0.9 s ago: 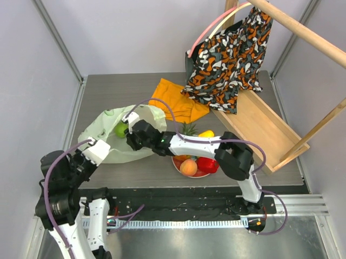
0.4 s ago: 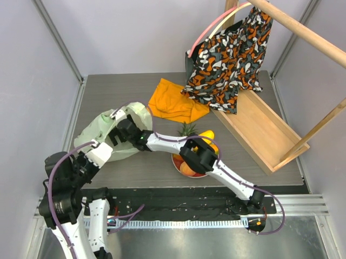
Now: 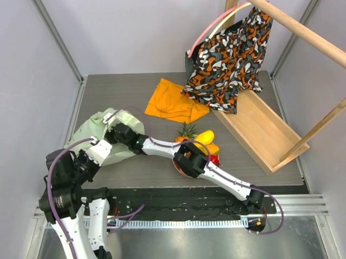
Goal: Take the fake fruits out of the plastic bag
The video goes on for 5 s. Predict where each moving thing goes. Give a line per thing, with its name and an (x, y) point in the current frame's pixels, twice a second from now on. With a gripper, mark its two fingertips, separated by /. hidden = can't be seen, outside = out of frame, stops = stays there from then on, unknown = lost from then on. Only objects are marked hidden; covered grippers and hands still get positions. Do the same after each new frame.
pale green plastic bag: (106, 136) (111, 133) (112, 133) (112, 133) (129, 145) (138, 148) (140, 146) (139, 146) (136, 143) (135, 141) (136, 137)
robot's left gripper: (95, 160)/(96, 160) (97, 162)/(97, 163) (100, 161)/(100, 161) (99, 160)/(99, 160) (101, 158)/(101, 159) (101, 159)/(101, 160) (101, 161)/(102, 161) (101, 162)/(102, 163) stops
robot's right gripper: (104, 135)/(107, 131) (127, 137)/(128, 135) (131, 147)/(134, 137) (135, 156)/(131, 141) (153, 163)/(153, 163) (148, 166)/(146, 156) (144, 155)/(145, 145) (144, 165)/(147, 153) (139, 148)/(144, 133) (142, 144)/(145, 136) (147, 134)/(150, 120)

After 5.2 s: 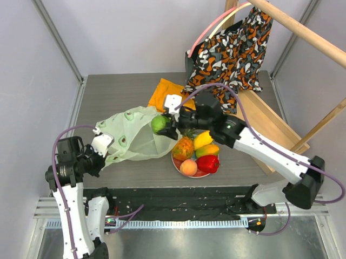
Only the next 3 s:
pale green plastic bag: (137, 135) (140, 134) (141, 134) (139, 124) (130, 106) (122, 101) (118, 101)
round green fake fruit: (160, 124) (200, 146) (202, 149) stops
robot's left gripper: (104, 164)/(105, 164) (104, 162)/(105, 162) (104, 162)/(104, 162) (102, 138)/(103, 138) (86, 83)/(87, 83) (74, 96)/(98, 99) (91, 126)/(112, 128)
robot's right gripper: (159, 130)/(162, 115) (202, 149)/(206, 137) (200, 156)/(201, 142) (196, 144)/(202, 125) (191, 121)/(203, 104) (192, 118)/(207, 104) (225, 118)/(246, 113)

